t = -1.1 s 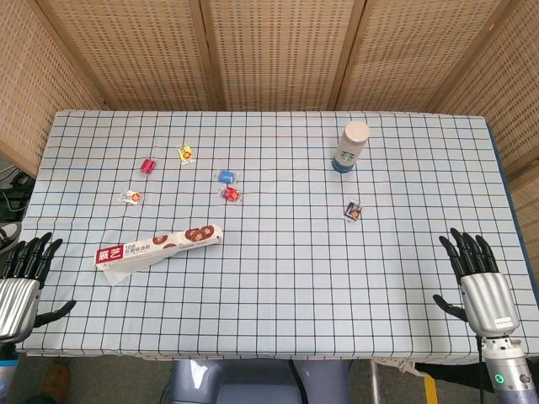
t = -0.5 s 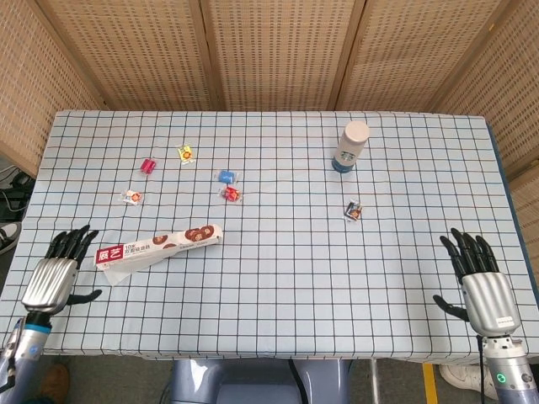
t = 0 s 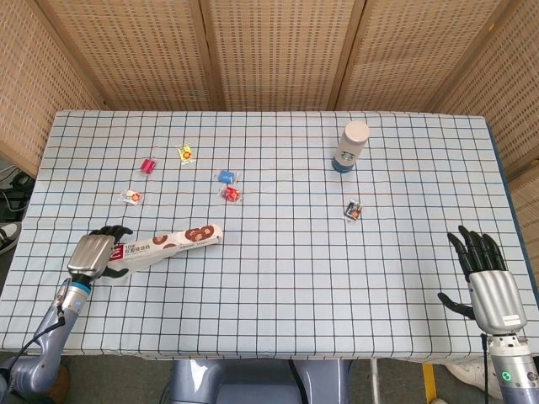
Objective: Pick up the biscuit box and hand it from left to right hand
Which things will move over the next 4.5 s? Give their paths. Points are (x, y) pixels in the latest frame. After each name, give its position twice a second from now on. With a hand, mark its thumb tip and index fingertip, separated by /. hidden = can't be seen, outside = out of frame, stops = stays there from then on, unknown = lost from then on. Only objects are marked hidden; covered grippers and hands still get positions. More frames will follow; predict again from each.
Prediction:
long white and red biscuit box: (158, 247) (159, 246) (170, 237) (218, 234) (285, 235) (304, 231) (313, 232) (317, 232) (320, 231) (329, 233)
left robot hand: (128, 270)/(132, 232) (130, 266)/(132, 235) (140, 258)/(140, 234) (180, 250)/(186, 226) (245, 246)/(252, 222) (262, 243)/(269, 219) (269, 246)/(276, 221) (272, 244)/(278, 221) (253, 247)/(267, 183) (116, 251)/(104, 186)
right robot hand: (439, 294)/(448, 233) (439, 294)/(449, 233) (436, 291)/(444, 230) (409, 279)/(406, 216) (371, 267)/(355, 204) (349, 263)/(330, 203) (328, 249)/(313, 191) (331, 244)/(325, 219) (334, 242)/(329, 217) (344, 244)/(339, 221)

